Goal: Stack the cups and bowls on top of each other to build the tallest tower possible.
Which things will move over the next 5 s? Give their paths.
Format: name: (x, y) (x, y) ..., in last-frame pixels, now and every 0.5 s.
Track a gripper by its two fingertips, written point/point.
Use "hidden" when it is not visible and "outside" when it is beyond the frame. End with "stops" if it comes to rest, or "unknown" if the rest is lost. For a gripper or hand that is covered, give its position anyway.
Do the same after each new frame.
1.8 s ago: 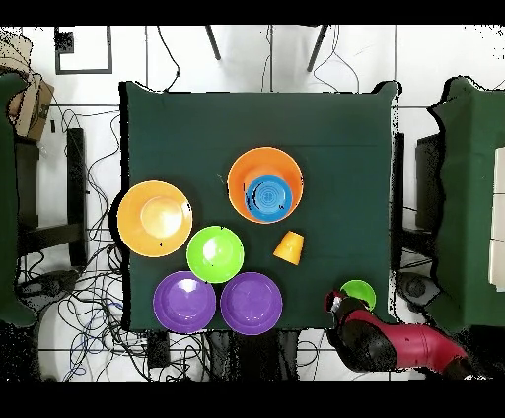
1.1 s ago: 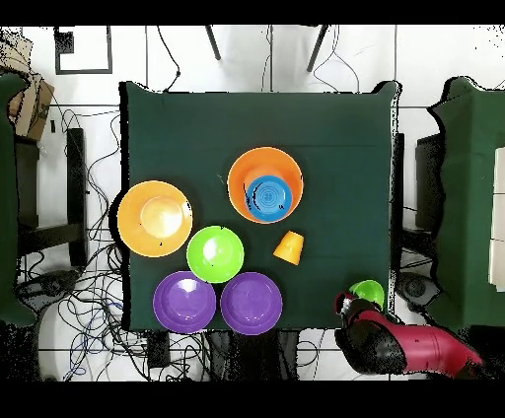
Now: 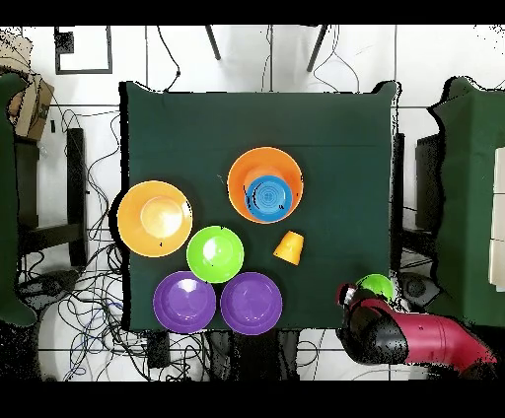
small green bowl: (374, 293) (365, 285) (343, 270) (331, 252) (329, 243) (338, 253) (330, 254) (308, 242) (287, 225) hidden hidden
gripper: (358, 285)/(358, 285) (347, 277)/(347, 277) (322, 266)/(322, 266) (314, 248)/(314, 248) (313, 237)/(313, 237) (318, 244)/(318, 244) (318, 250)/(318, 250) (294, 239)/(294, 239) (266, 217)/(266, 217) (265, 210)/(265, 210) (243, 208)/(243, 208)

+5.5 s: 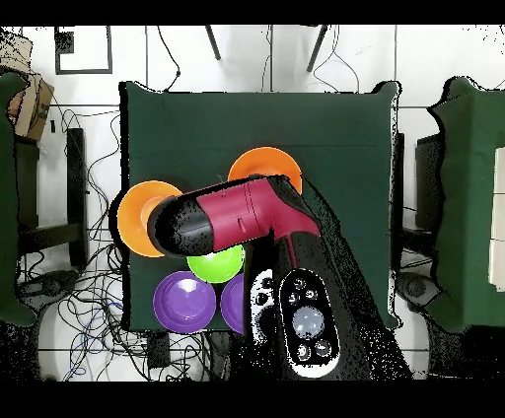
gripper: (232, 204)/(232, 204) (237, 199)/(237, 199) (247, 186)/(247, 186) (253, 170)/(253, 170) (257, 166)/(257, 166) (263, 164)/(263, 164) (267, 159)/(267, 159) (267, 156)/(267, 156) (260, 156)/(260, 156) (252, 153)/(252, 153) (254, 149)/(254, 149)

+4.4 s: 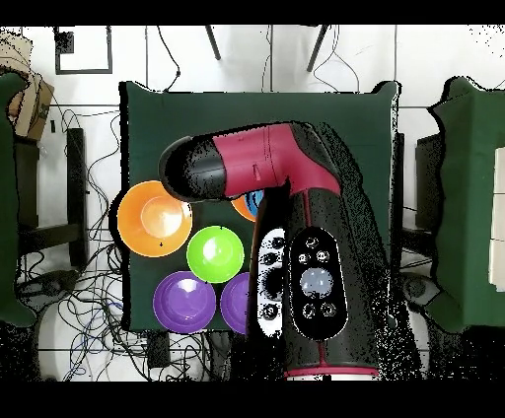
gripper: (253, 154)/(253, 154) (254, 149)/(254, 149) (255, 148)/(255, 148) (258, 149)/(258, 149) (261, 151)/(261, 151) (259, 151)/(259, 151) (248, 150)/(266, 153) (249, 150)/(266, 153) (252, 151)/(270, 154) (254, 150)/(272, 153) (255, 145)/(272, 148)

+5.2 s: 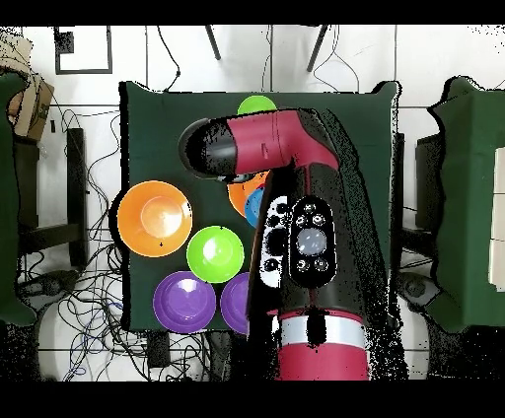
small blue bowl: (267, 208) (267, 208) (267, 208) (267, 208) (267, 208) (267, 206) (270, 189) (281, 153) (297, 121) (305, 127) (304, 124)
large dark orange bowl: (265, 185) (265, 185) (265, 185) (265, 185) (265, 185) (265, 184) (265, 177) (269, 168) (280, 172) (276, 187) hidden
gripper: (255, 143)/(272, 147) (254, 140)/(271, 143) (253, 140)/(270, 143) (252, 140)/(268, 143) (251, 144)/(266, 147) (248, 148)/(262, 151) (248, 144)/(262, 147) (243, 142)/(258, 144) (239, 137)/(254, 140) (235, 124)/(252, 127) (241, 119)/(258, 123)

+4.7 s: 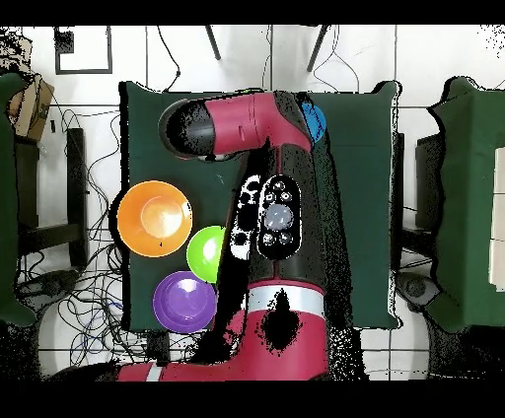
gripper: (238, 120)/(255, 124) (241, 121)/(258, 125) (241, 125)/(258, 128) (234, 132)/(251, 135) (227, 156)/(244, 160) (230, 165)/(246, 169) (226, 175)/(242, 180) (219, 187)/(235, 192) (215, 183)/(231, 189) (207, 180)/(223, 185) (200, 184)/(215, 189)

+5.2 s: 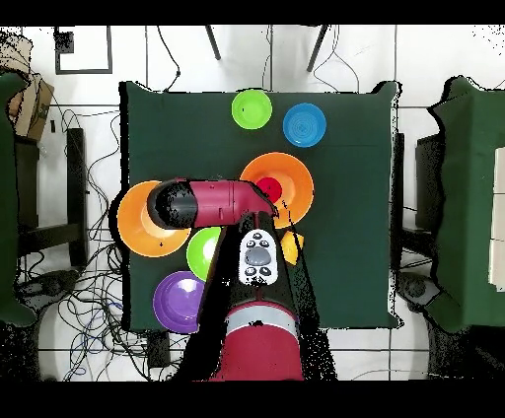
gripper: (197, 187)/(212, 191) (188, 185)/(203, 190) (182, 183)/(197, 188) (184, 192)/(199, 196) (187, 195)/(197, 198) (193, 196)/(193, 196) (193, 194)/(193, 194) (190, 185)/(190, 185) (185, 180)/(202, 186) (188, 183)/(204, 189) (194, 189)/(210, 194)

